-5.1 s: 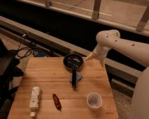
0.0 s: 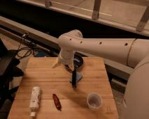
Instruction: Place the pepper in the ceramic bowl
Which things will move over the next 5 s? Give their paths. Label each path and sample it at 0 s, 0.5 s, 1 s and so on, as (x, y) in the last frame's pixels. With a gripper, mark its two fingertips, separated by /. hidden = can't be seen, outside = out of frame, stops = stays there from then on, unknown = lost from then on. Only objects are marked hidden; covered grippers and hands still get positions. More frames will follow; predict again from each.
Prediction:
robot's right gripper: (54, 69)/(72, 70) (52, 70)/(70, 71) (48, 72)/(66, 71) (46, 74)/(64, 73) (45, 76)/(63, 73) (44, 77)/(62, 74) (44, 88)/(62, 85) (44, 96)/(63, 92) (42, 97)/(61, 93) stops

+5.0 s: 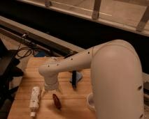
dark red chili pepper: (57, 102) (58, 98) (58, 95) (59, 91) (60, 87) (60, 83) (61, 80) (62, 76) (62, 72) (63, 68) (64, 65)
robot's right gripper: (42, 98)/(61, 94) (43, 99)/(61, 95) (45, 105)/(62, 102) (48, 105)/(59, 103) (52, 103)/(56, 103) (52, 101)/(56, 100) (51, 96)/(55, 95) (52, 89)/(57, 88) (53, 80)/(58, 79) (56, 73)/(60, 72) (61, 65)/(65, 65)

